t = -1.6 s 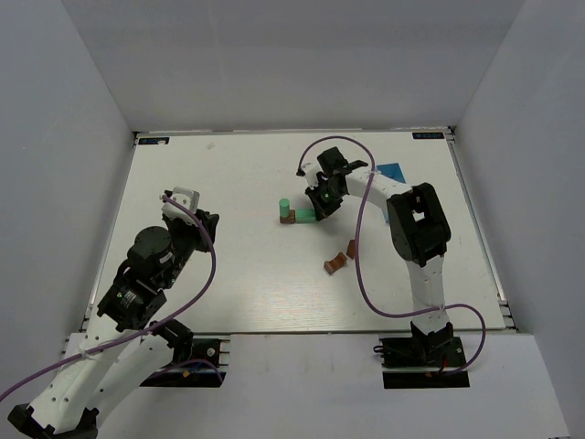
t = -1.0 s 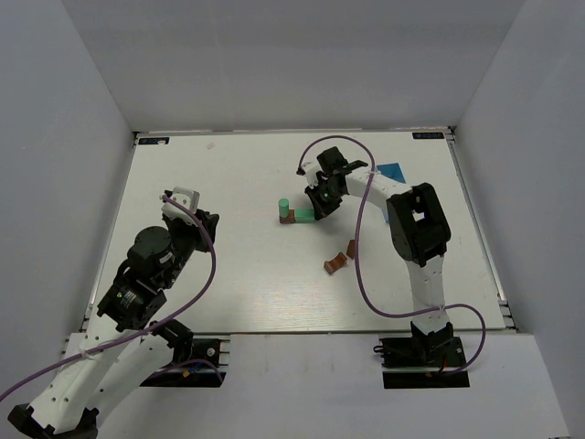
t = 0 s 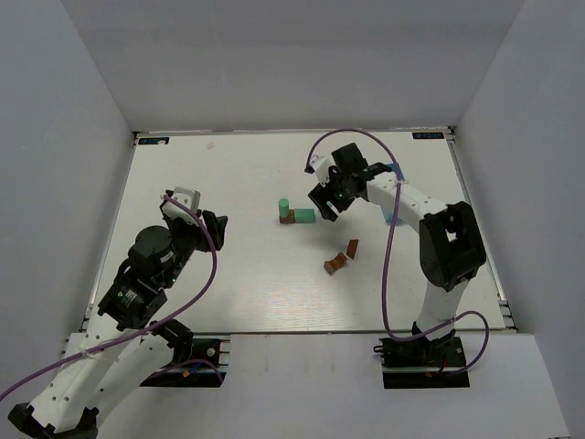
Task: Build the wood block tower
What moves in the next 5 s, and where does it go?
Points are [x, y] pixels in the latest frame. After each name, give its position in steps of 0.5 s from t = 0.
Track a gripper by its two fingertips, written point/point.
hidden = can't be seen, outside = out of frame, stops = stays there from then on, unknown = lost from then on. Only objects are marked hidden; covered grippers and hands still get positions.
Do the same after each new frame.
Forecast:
small green cube: hidden hidden hidden hidden [314, 202] [309, 205] [305, 207] stops
robot's right gripper: [324, 217]/[338, 200] [322, 214]/[334, 200] [322, 210]/[330, 201] [327, 202]/[332, 195] [313, 203]/[313, 195] [309, 212]/[308, 203] [306, 215]/[306, 206] [305, 212]/[306, 204] stops

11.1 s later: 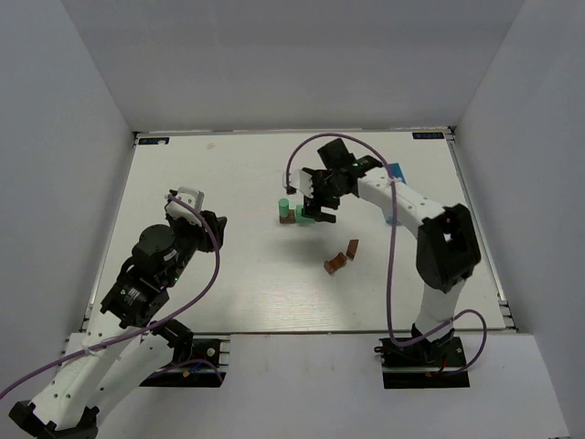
brown triangular block: [352, 248] [352, 248] [352, 248] [352, 248] hidden hidden hidden hidden hidden hidden [346, 231]
robot's left gripper: [205, 211]/[225, 216] [240, 219]/[240, 219] [239, 209]/[256, 218] [236, 216]/[253, 225] stops
robot's right gripper: [316, 219]/[316, 193] [343, 224]/[343, 224] [345, 246]/[344, 233] [343, 230]/[351, 218] [358, 239]/[353, 226] [360, 255]/[350, 243] [362, 258]/[350, 245] [359, 257]/[347, 244] [355, 254]/[345, 242] [353, 249]/[348, 243] [347, 233]/[344, 226]

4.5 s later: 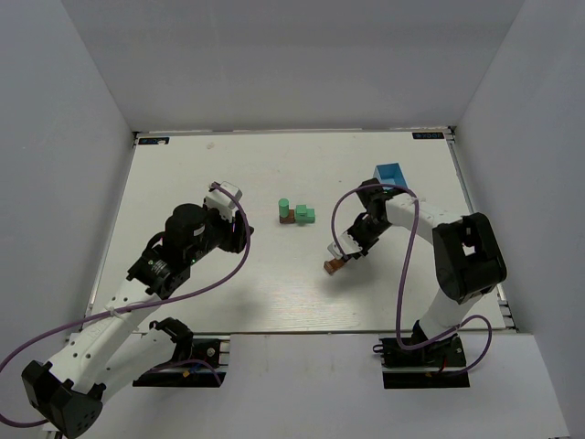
brown triangular block: hidden [346, 231] [344, 228] [335, 219] [322, 210] [309, 207] [304, 206] stops
robot's right gripper: [353, 250]/[348, 244] [347, 234]/[344, 227] [343, 229]/[341, 222] [335, 222]/[334, 215] [320, 209]/[319, 202] [308, 208]/[307, 200] [304, 206]/[303, 199] [302, 206]/[301, 199] stops

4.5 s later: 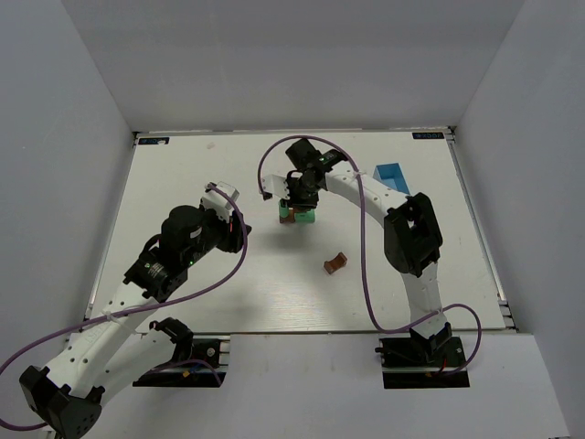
robot's left gripper: [235, 218]/[251, 227] [235, 218]/[251, 227] [235, 218]/[251, 227] [235, 218]/[251, 227] [235, 218]/[251, 227] [234, 218]/[250, 226] [240, 221]/[240, 221] [232, 217]/[246, 225] stops
robot's right gripper: [300, 209]/[299, 202] [300, 209]/[299, 202] [300, 209]/[299, 201] [300, 212]/[298, 199] [300, 219]/[297, 193] [307, 214]/[305, 185] [342, 197]/[344, 191] [351, 259]/[347, 237] [349, 267]/[341, 246] [344, 265]/[335, 244] [342, 266]/[335, 248]

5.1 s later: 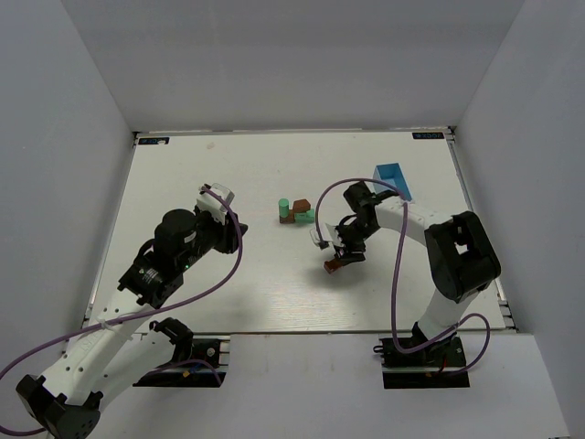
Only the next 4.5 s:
brown arch block: [335, 263] [333, 258] [330, 254] [317, 214] [298, 200] [296, 200] [298, 200] stops
robot's right gripper: [342, 265]/[335, 248] [344, 265]/[340, 255] [339, 258]/[336, 249] [323, 216]/[323, 206] [305, 205]/[306, 195] [304, 205]/[305, 195] [306, 207]/[307, 197] stops

